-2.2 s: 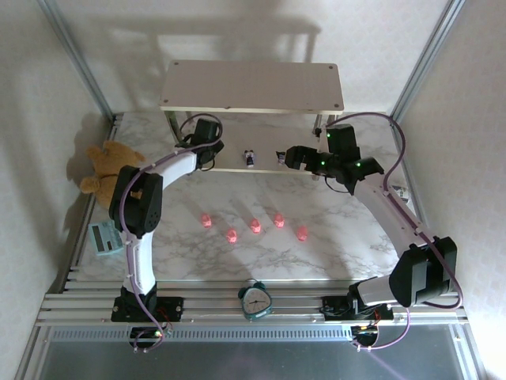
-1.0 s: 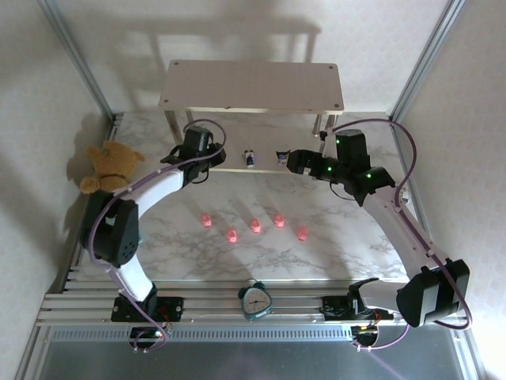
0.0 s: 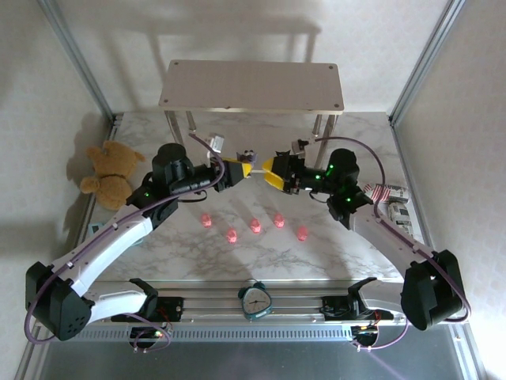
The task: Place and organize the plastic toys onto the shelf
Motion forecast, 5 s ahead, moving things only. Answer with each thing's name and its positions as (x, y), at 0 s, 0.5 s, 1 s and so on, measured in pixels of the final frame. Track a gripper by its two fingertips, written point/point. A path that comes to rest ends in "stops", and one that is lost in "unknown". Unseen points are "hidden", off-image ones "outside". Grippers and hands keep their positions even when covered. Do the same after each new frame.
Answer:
purple and black figurine: (243, 162) (246, 168) (246, 166) (245, 164) (239, 171) (222, 179) (209, 173) (208, 162) (209, 160) (208, 164) (210, 181)
robot's left gripper: (244, 164)/(249, 166) (252, 168)/(256, 171) (250, 167)/(255, 170) (247, 163)/(256, 168) (187, 139)/(200, 139) (173, 142)/(186, 139) (162, 150)/(174, 145) (160, 155)/(172, 150) (166, 163)/(177, 158) (182, 170)/(192, 168) (187, 160)/(195, 161)
robot's right gripper: (263, 166)/(265, 176) (252, 161)/(253, 166) (250, 160)/(251, 164) (248, 158)/(249, 161) (244, 162)/(247, 162) (215, 179)/(219, 174) (203, 171)/(208, 165) (201, 161)/(206, 156) (211, 154)/(216, 150) (208, 162)/(210, 157) (208, 181)/(210, 175)

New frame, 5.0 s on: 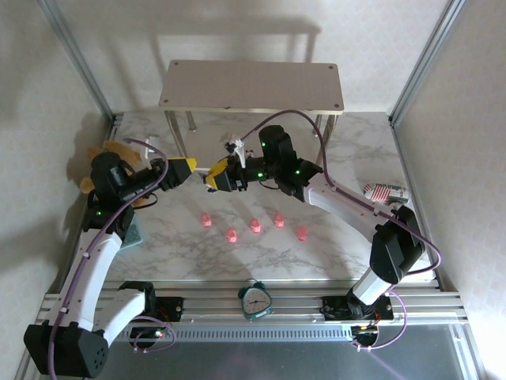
purple and black figurine: (210, 181) (207, 181) (205, 177) (205, 175) (204, 173) (205, 167) (206, 161) (215, 153) (220, 149) stops
robot's left gripper: (187, 160)/(195, 161) (196, 165)/(201, 165) (199, 166)/(200, 166) (198, 164)/(198, 164) (197, 162)/(198, 162) (194, 156)/(194, 156) (201, 157)/(202, 157) (211, 145)/(211, 145) (216, 143)/(217, 144) (215, 146)/(215, 146) (217, 148)/(217, 148)
robot's right gripper: (208, 180)/(210, 175) (204, 179)/(206, 172) (204, 177)/(206, 170) (201, 175)/(204, 168) (198, 177)/(207, 159) (221, 164)/(236, 145) (247, 159)/(267, 138) (255, 157)/(279, 138) (262, 155)/(286, 138) (261, 156)/(285, 140) (259, 159)/(283, 143)

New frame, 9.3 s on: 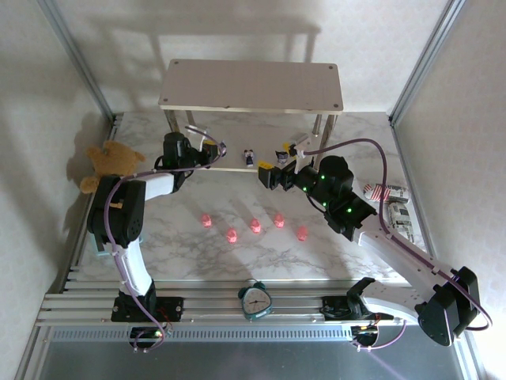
robot's left gripper: (215, 145)/(218, 146) (218, 143)/(221, 144) (216, 143)/(221, 145) (215, 143)/(221, 145) (215, 141)/(220, 144) (214, 133)/(219, 135) (207, 139)/(207, 139) (209, 158)/(209, 158) (215, 152)/(215, 152) stops
robot's right gripper: (259, 162)/(283, 146) (260, 164)/(284, 148) (261, 164)/(284, 149) (261, 164)/(284, 148) (261, 164)/(284, 149) (260, 164)/(284, 149) (263, 165)/(285, 151) (266, 158)/(279, 152) (268, 158)/(282, 152) (272, 156)/(286, 150) (273, 155)/(287, 149)

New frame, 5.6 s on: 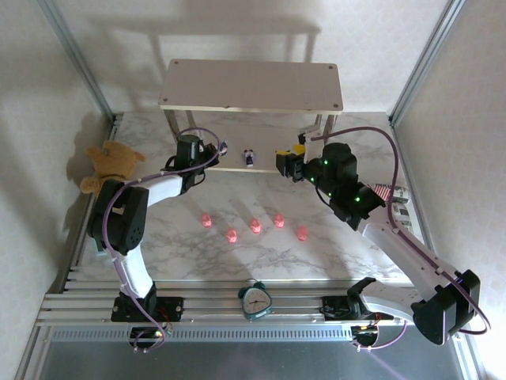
robot's left gripper: (214, 150)/(214, 150) (213, 152)/(213, 151) (212, 152)/(212, 152) (210, 147)/(210, 147) (209, 147)/(209, 147) (201, 142)/(202, 142) (180, 141)/(186, 140) (158, 153)/(166, 150) (161, 156)/(169, 153) (181, 167)/(189, 165) (181, 169)/(189, 168)
robot's right gripper: (278, 153)/(293, 147) (279, 152)/(295, 146) (280, 152)/(295, 146) (280, 152)/(296, 146) (280, 152)/(296, 146) (280, 154)/(297, 148) (289, 160)/(311, 154) (305, 166)/(320, 165) (298, 176)/(317, 175) (296, 214)/(318, 214) (296, 237)/(313, 238)

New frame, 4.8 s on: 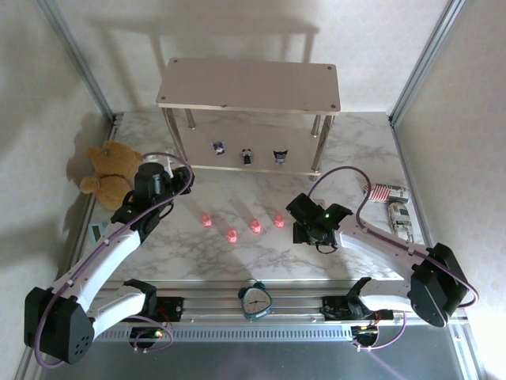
robot's left gripper: (180, 169)/(188, 168) (181, 169)/(189, 168) (179, 170)/(186, 168) (179, 157)/(186, 156) (179, 136)/(186, 135) (179, 136)/(186, 135) (177, 136)/(184, 135) (175, 137)/(182, 136) (173, 138)/(180, 137) (173, 138)/(180, 137) (186, 183)/(193, 182)
robot's right gripper: (301, 235)/(320, 235) (295, 236)/(310, 237) (299, 233)/(308, 234) (303, 203)/(310, 204) (315, 113)/(324, 113) (313, 100)/(322, 100) (308, 99)/(318, 99) (306, 95)/(316, 95) (299, 92)/(316, 93) (302, 87)/(328, 90) (295, 181)/(320, 178)

